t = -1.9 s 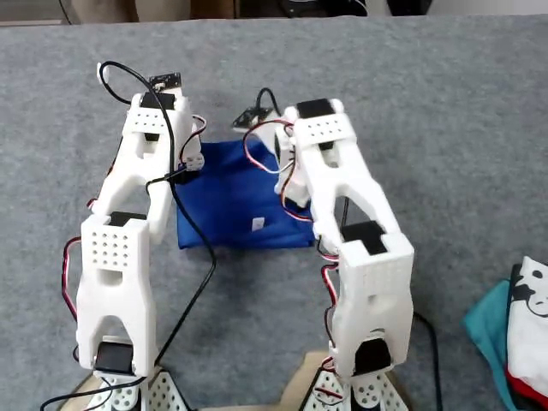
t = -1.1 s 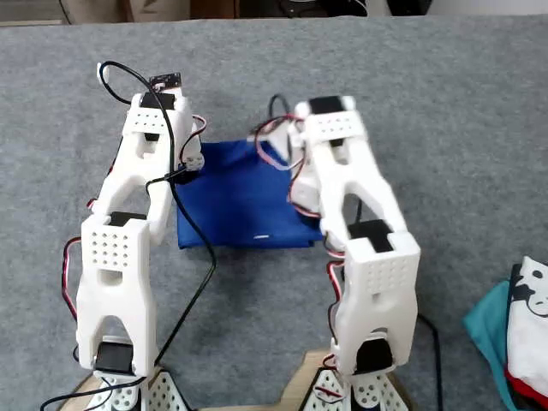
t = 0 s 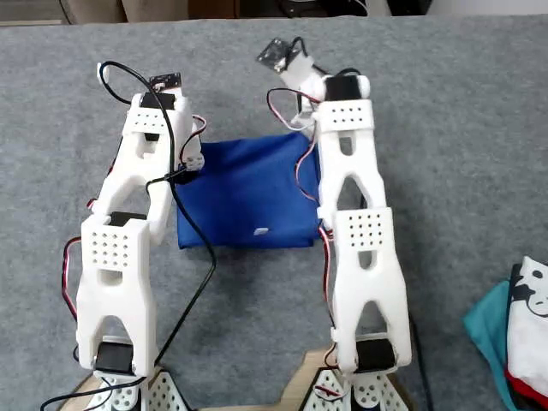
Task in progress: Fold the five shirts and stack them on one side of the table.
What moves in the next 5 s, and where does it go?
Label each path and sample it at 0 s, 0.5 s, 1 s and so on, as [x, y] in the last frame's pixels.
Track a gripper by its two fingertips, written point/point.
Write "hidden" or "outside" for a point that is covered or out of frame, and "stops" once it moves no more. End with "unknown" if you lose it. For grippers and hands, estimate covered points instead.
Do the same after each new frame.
blue shirt: [251, 192] [251, 192] [251, 192] [251, 192] [251, 192] [251, 192] [251, 192] [251, 192] [254, 191] [268, 191] [336, 209]
left gripper: [177, 181]/[185, 182] [178, 181]/[186, 182] [179, 181]/[187, 182] [179, 180]/[192, 181] [178, 177]/[203, 178] [178, 176]/[207, 177] [178, 176]/[207, 177] [178, 176]/[207, 177] [176, 176]/[205, 177] [173, 176]/[203, 177] [170, 176]/[200, 177]
right gripper: [311, 144]/[324, 134] [316, 137]/[330, 126] [333, 171]/[349, 160] [336, 226]/[355, 219] [316, 225]/[341, 230] [292, 222]/[316, 234] [276, 217]/[296, 233] [278, 221]/[290, 232] [293, 223]/[299, 230] [321, 212]/[328, 217] [384, 233]/[390, 237]

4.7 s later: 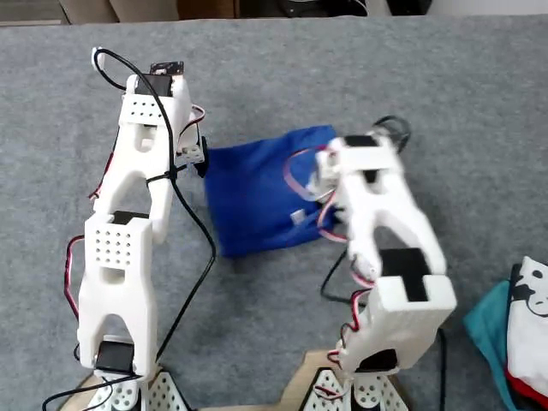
blue shirt: [275, 192] [377, 221] [479, 250] [529, 277] [544, 301] [545, 307] [535, 309] stops
left gripper: [172, 176]/[202, 177] [168, 176]/[198, 177] [164, 176]/[194, 177] [163, 176]/[192, 176] [163, 176]/[192, 176] [163, 176]/[192, 176] [163, 176]/[192, 176] [147, 176]/[178, 177] [127, 193]/[160, 193] [115, 264]/[147, 266] [131, 300]/[157, 303]
right gripper: [335, 205]/[342, 209] [416, 251]/[423, 256] [498, 297]/[504, 303] outside outside outside outside outside [423, 304]/[448, 302] [363, 304]/[385, 295] [347, 310]/[368, 301]

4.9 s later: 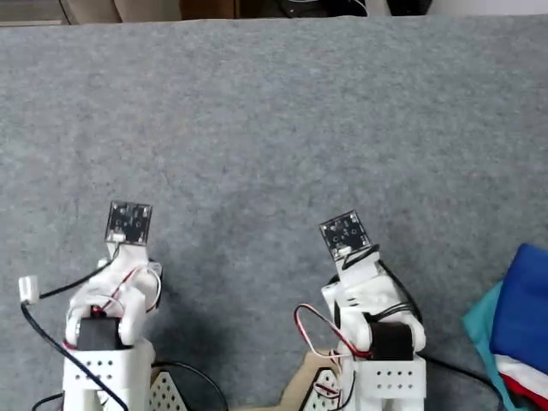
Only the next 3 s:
left gripper: [131, 299]/[158, 301] [130, 305]/[156, 308] [129, 310]/[154, 315] stops

